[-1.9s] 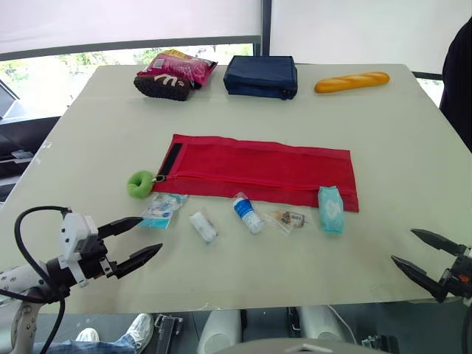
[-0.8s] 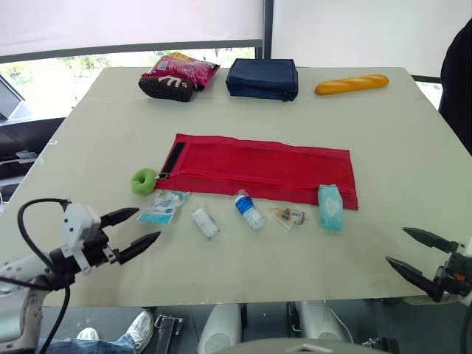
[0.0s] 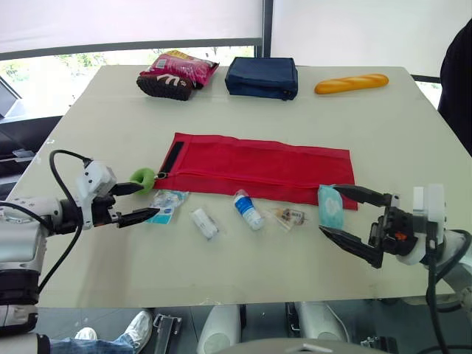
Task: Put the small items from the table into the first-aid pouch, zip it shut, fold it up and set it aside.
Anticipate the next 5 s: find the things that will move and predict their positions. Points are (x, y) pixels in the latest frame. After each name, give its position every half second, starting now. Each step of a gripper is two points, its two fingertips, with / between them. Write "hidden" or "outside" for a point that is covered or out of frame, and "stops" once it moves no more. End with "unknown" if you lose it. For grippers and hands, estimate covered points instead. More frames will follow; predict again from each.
red first-aid pouch: (258, 170) (258, 170) (258, 170) (258, 170) (258, 170) (258, 168) (258, 167) (259, 167) (260, 166) (260, 166) (279, 169)
clear packet with blue edges: (163, 209) (165, 206) (171, 212) (200, 167) (250, 158) (268, 166) (273, 169) (284, 175) (291, 178) (289, 176) (279, 177)
left gripper: (145, 187)/(160, 210) (154, 194)/(170, 202) (169, 208)/(174, 210) (200, 163)/(202, 165) (249, 155)/(251, 157) (267, 163)/(268, 165) (261, 165)/(270, 167) (212, 156)/(224, 170) (174, 155)/(190, 176) (181, 168)/(185, 174) (205, 178)/(207, 181)
right gripper: (332, 187)/(319, 226) (325, 182)/(312, 225) (322, 182)/(309, 226) (306, 169)/(289, 203) (289, 169)/(268, 183) (277, 171)/(272, 175) (279, 172)/(278, 174) (290, 177)/(289, 180) (298, 180)/(296, 183) (296, 178)/(295, 180) (287, 179)/(285, 181)

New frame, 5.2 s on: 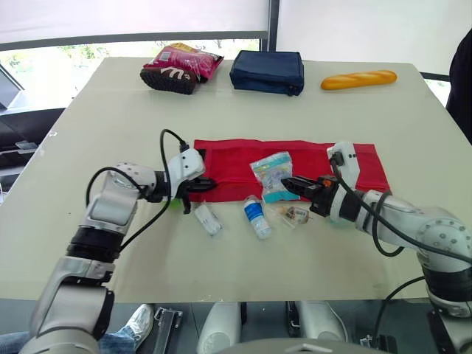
red first-aid pouch: (288, 170) (308, 171) (311, 170) (313, 168) (311, 167) (308, 166) stops
clear packet with blue edges: (275, 177) (263, 192) (256, 195) (248, 198) (249, 198) (251, 197) (251, 192) (251, 184) (252, 175) stops
white bottle with blue label: (257, 218) (257, 221) (259, 222) (260, 223) (260, 224) (257, 226) (254, 226) (254, 226) (254, 226) (251, 228) (250, 228)
wrapped white bandage roll: (208, 220) (206, 221) (205, 222) (204, 223) (210, 222) (207, 222) (205, 224) (204, 226) (204, 231) (205, 235) (203, 236)
left gripper: (215, 181)/(217, 184) (235, 181)/(237, 184) (239, 178)/(240, 181) (243, 176)/(243, 178) (244, 177)/(244, 180) (243, 179)/(243, 182) (241, 180)/(241, 183) (242, 181)/(242, 184) (249, 185)/(249, 188) (246, 188)/(246, 191) (244, 188)/(244, 191)
right gripper: (282, 179)/(281, 181) (271, 192)/(269, 195) (262, 195)/(261, 197) (254, 198)/(252, 200) (255, 198)/(254, 201) (256, 195)/(254, 198) (255, 188)/(254, 190) (255, 179)/(254, 182) (260, 177)/(258, 180) (262, 181)/(261, 184) (271, 186)/(269, 189)

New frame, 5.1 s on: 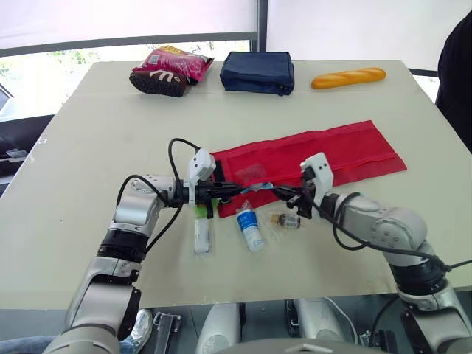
red first-aid pouch: (305, 166) (305, 166) (303, 165) (288, 166) (281, 164) (277, 160) (277, 159) (277, 159) (269, 162) (259, 165) (253, 167)
clear packet with blue edges: (252, 178) (249, 172) (244, 169) (227, 168) (220, 162) (216, 154) (215, 152) (214, 151) (207, 154) (198, 157) (193, 159)
left gripper: (244, 187)/(244, 190) (246, 188)/(246, 191) (248, 188)/(248, 191) (225, 187)/(225, 190) (225, 173)/(227, 184) (233, 155)/(237, 177) (247, 157)/(250, 172) (262, 163)/(263, 168) (256, 167)/(257, 170) (246, 171)/(247, 174) (237, 172)/(238, 178)
right gripper: (273, 187)/(271, 190) (258, 181)/(257, 184) (256, 180)/(254, 183) (280, 178)/(278, 181) (301, 174)/(292, 189) (319, 171)/(302, 200) (343, 172)/(319, 202) (368, 174)/(338, 201) (335, 178)/(310, 209) (288, 183)/(270, 220) (261, 186)/(248, 225)

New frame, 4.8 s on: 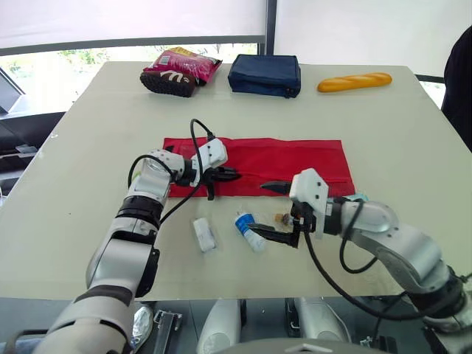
left gripper: (240, 173)/(241, 176) (232, 169)/(234, 181) (224, 165)/(227, 186) (209, 171)/(212, 199) (181, 201)/(184, 234) (182, 208)/(185, 242) (193, 198)/(194, 233) (207, 181)/(209, 213) (221, 164)/(224, 193) (231, 157)/(235, 178) (235, 167)/(236, 173)
right gripper: (260, 186)/(246, 226) (262, 185)/(251, 224) (265, 184)/(256, 223) (279, 184)/(271, 223) (317, 184)/(309, 226) (310, 191)/(304, 235) (289, 199)/(281, 241) (283, 191)/(272, 229) (277, 183)/(262, 217) (273, 182)/(256, 215) (270, 192)/(255, 227)

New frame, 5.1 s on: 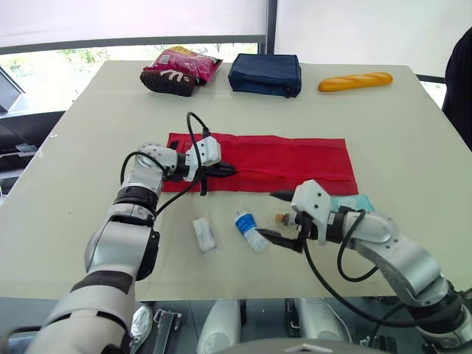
red first-aid pouch: (258, 164) (258, 165) (262, 167) (270, 169) (279, 171) (277, 169) (276, 168) (260, 166) (258, 166) (263, 166) (263, 166)
clear packet with blue edges: (197, 155) (197, 156) (200, 158) (206, 161) (212, 164) (211, 163) (210, 162) (198, 159) (195, 159) (201, 159) (201, 159)
white bottle with blue label: (251, 232) (248, 229) (250, 217) (258, 193) (266, 168) (265, 164) (263, 161) (249, 159) (246, 159) (251, 159) (251, 159)
left gripper: (236, 169)/(237, 172) (236, 170)/(237, 173) (241, 172)/(242, 175) (252, 173)/(253, 176) (263, 174)/(264, 177) (261, 173)/(262, 176) (258, 173)/(259, 176) (239, 171)/(240, 174) (229, 149)/(230, 179) (176, 198)/(176, 234) (191, 210)/(189, 247)
right gripper: (269, 194)/(255, 229) (265, 217)/(257, 236) (265, 220)/(259, 230) (268, 194)/(262, 204) (271, 169)/(265, 178) (276, 171)/(263, 187) (280, 173)/(261, 197) (321, 191)/(312, 234) (320, 185)/(312, 230) (311, 181)/(305, 226) (306, 181)/(301, 226)

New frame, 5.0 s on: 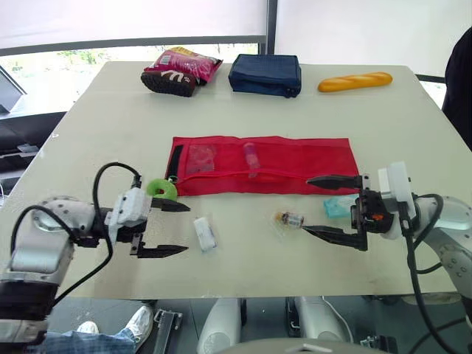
wrapped white bandage roll: (205, 234) (212, 236) (218, 238) (221, 244) (223, 250) (223, 246) (229, 234) (247, 221) (265, 207) (286, 199) (312, 197)
left gripper: (190, 209)/(189, 248) (199, 215)/(198, 236) (207, 219)/(206, 228) (217, 213)/(210, 239) (231, 221)/(216, 256) (233, 231)/(218, 256) (231, 229)/(225, 239) (248, 215)/(244, 227) (266, 202)/(263, 214) (263, 183)/(263, 201) (243, 160)/(246, 187)
right gripper: (306, 181)/(301, 226) (305, 179)/(299, 225) (304, 178)/(297, 223) (302, 177)/(295, 223) (301, 177)/(293, 222) (303, 180)/(294, 223) (303, 183)/(295, 221) (296, 188)/(288, 215) (288, 194)/(280, 209) (296, 196)/(290, 206) (320, 195)/(316, 204)

